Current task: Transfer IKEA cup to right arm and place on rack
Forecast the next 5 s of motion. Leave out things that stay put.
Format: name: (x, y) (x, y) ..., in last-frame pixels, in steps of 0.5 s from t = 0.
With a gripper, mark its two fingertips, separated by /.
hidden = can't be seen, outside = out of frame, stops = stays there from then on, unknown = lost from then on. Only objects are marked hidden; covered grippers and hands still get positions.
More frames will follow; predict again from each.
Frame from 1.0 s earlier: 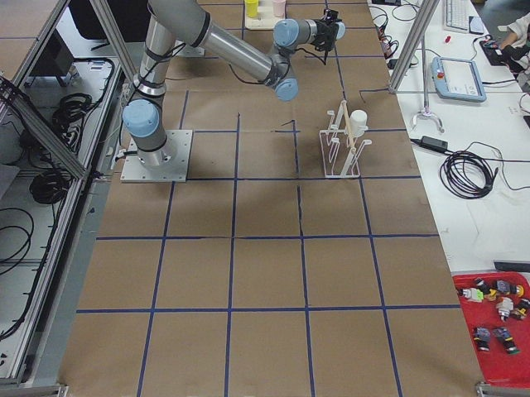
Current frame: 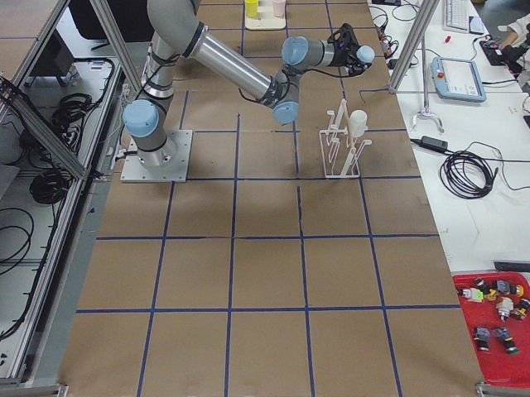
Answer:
light blue cup: (363, 58) (375, 92) (378, 113) (379, 133) (374, 137) (369, 139) (367, 144) (365, 149) stops
robot's right gripper: (365, 52)/(371, 67) (381, 82)/(385, 96) (387, 115)/(390, 128) (386, 126)/(388, 139) (382, 127)/(383, 139) (374, 131)/(375, 143) (373, 125)/(375, 143) (379, 117)/(381, 134) (377, 98)/(380, 116) (356, 81)/(361, 99) (316, 69)/(320, 87)

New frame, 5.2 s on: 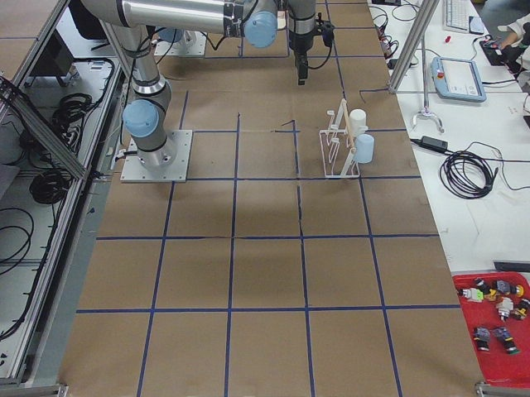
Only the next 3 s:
robot's right gripper: (298, 67)/(301, 84) (268, 55)/(270, 71) (258, 52)/(259, 69) (269, 50)/(271, 66) (274, 47)/(276, 64) stops

